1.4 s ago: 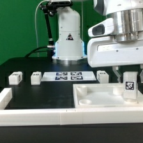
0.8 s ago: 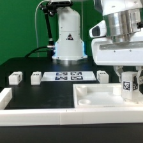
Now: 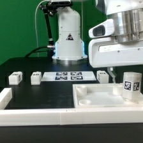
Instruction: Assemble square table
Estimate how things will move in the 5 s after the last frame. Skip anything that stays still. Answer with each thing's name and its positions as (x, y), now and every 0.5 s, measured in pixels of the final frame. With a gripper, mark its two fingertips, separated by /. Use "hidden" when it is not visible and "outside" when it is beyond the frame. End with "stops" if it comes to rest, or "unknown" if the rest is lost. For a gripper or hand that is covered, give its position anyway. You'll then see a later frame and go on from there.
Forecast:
gripper: (120, 83)/outside (124, 83)/outside (121, 85)/outside (121, 85)/(137, 80) (125, 84)/(134, 81) (125, 83)/(136, 82) (125, 83)/(137, 83) (127, 83)/(137, 84) (123, 82)/(142, 84) (120, 83)/outside (121, 84)/outside

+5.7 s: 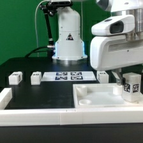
gripper: (124, 85)/(142, 80) (126, 84)/(137, 82) (125, 84)/(137, 83) (126, 82)/(137, 84) (127, 82)/(138, 85) (121, 82)/outside (120, 84)/outside (121, 86)/outside (127, 85)/(138, 83) (126, 84)/(138, 83) (125, 84)/(137, 85)

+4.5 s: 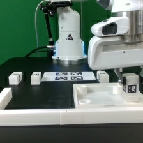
gripper: (126, 84)/(138, 83) (125, 84)/(137, 85) (125, 83)/(135, 86) (123, 82)/(137, 87) (121, 83)/outside (120, 85)/outside (122, 86)/(142, 82) (126, 85)/(137, 83) (126, 85)/(138, 84) (125, 84)/(137, 85) (127, 83)/(135, 86)

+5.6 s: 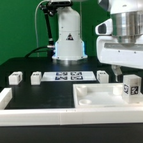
white table leg: (132, 89) (132, 89) (132, 89) (132, 89) (130, 89) (126, 90) (123, 90) (120, 90) stops
white square tabletop: (108, 97) (108, 97) (108, 97) (108, 97) (107, 97) (104, 97) (101, 96) (99, 96) stops
gripper: (123, 82)/outside (121, 84)/outside (120, 85)/outside (124, 86)/(141, 83) (126, 85)/(138, 84) (122, 85)/(135, 85) (115, 84)/(127, 86) (111, 81)/(137, 83) (107, 68)/(134, 68) (101, 72)/(127, 71) (96, 69)/(121, 68)

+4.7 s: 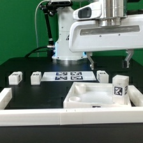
gripper: (97, 69)/(123, 68) (95, 70)/(119, 68) (97, 70)/(119, 69) (96, 70)/(116, 68) (94, 70)/(114, 69) (95, 70)/(114, 68) (97, 66)/(116, 64) (97, 68)/(115, 66) (94, 72)/(112, 71) (94, 74)/(112, 73) (94, 77)/(111, 76)

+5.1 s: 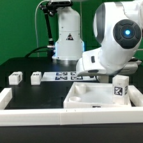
white table leg: (103, 77) (102, 77) (101, 76) (99, 62) (98, 62) (94, 61) (89, 59) (86, 58) (78, 59) (70, 62) (75, 67)
gripper: (93, 77)/(111, 76) (97, 77)/(106, 76) (97, 76)/(105, 76) (95, 61)/(103, 60) (95, 61)/(103, 60) (87, 56)/(97, 55) (85, 54)/(95, 53) (80, 55)/(90, 54) (76, 57)/(86, 56) (64, 57)/(75, 58) (69, 64)/(80, 64)

